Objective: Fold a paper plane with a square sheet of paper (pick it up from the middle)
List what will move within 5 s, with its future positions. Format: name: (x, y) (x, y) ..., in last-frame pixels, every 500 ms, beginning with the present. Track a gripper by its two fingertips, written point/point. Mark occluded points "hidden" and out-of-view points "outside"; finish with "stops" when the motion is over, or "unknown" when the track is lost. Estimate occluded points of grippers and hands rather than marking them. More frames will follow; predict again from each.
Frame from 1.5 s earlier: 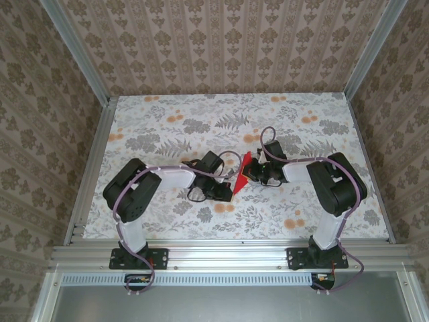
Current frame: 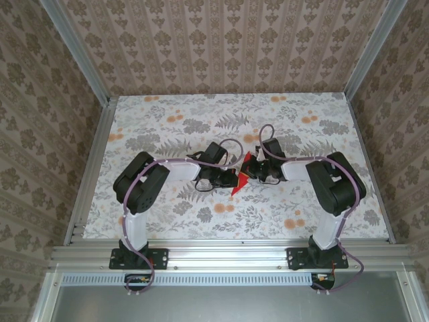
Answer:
robot's left gripper: (236, 185)/(237, 185) (236, 186)/(237, 185) (235, 185)/(235, 185) (233, 187)/(233, 187) (232, 190)/(232, 190) (231, 190)/(231, 190) (231, 190)/(231, 190) (231, 190)/(231, 190) (230, 190)/(230, 190) (226, 169)/(237, 174) (229, 174)/(235, 177)
robot's right gripper: (240, 171)/(240, 171) (237, 171)/(237, 171) (236, 168)/(236, 168) (239, 156)/(239, 156) (243, 148)/(244, 148) (236, 165)/(236, 165) (231, 173)/(231, 173) (233, 162)/(233, 162) (241, 145)/(242, 146) (259, 141)/(272, 149) (273, 154)/(290, 164)

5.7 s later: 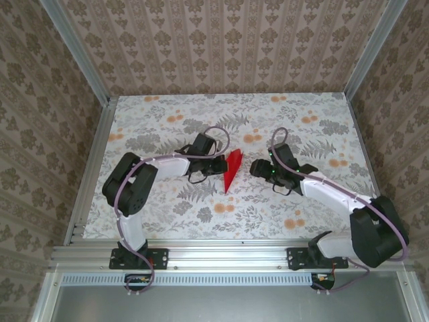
red folded paper plane: (232, 168) (232, 168) (231, 169) (230, 169) (230, 168) (230, 167) (231, 168) (232, 170) (236, 172) stops
robot's left gripper: (226, 169)/(226, 169) (225, 169)/(226, 169) (226, 169)/(226, 168) (224, 170)/(224, 169) (225, 168)/(225, 168) (225, 167)/(225, 167) (224, 168)/(224, 168) (222, 167)/(224, 166) (193, 157)/(202, 151) (188, 162)/(198, 156) (187, 163)/(196, 157)
robot's right gripper: (254, 169)/(268, 175) (234, 172)/(242, 175) (230, 174)/(235, 175) (226, 175)/(233, 177) (226, 176)/(232, 178) (223, 177)/(230, 179) (225, 178)/(229, 180) (228, 178)/(228, 178) (242, 181)/(242, 181) (240, 183)/(243, 183) (238, 185)/(241, 184)

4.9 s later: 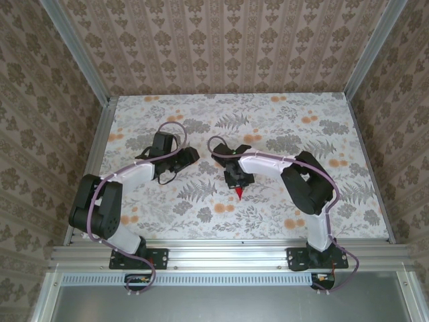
red folded paper plane: (237, 175) (237, 176) (237, 175) (238, 166) (243, 146) stops
robot's left gripper: (187, 163)/(197, 157) (186, 163)/(196, 158) (185, 163)/(195, 157) (179, 162)/(190, 155) (172, 165)/(184, 158) (172, 165)/(184, 158) (171, 165)/(184, 158) (155, 153)/(172, 144) (113, 158)/(136, 146) (112, 167)/(136, 159) (126, 154)/(149, 152)
robot's right gripper: (238, 185)/(241, 184) (237, 185)/(238, 185) (237, 185)/(239, 185) (239, 176)/(240, 176) (243, 155)/(245, 155) (242, 154)/(246, 153) (241, 154)/(248, 153) (246, 125)/(269, 127) (305, 140)/(331, 150) (309, 159)/(333, 167) (297, 150)/(321, 154)

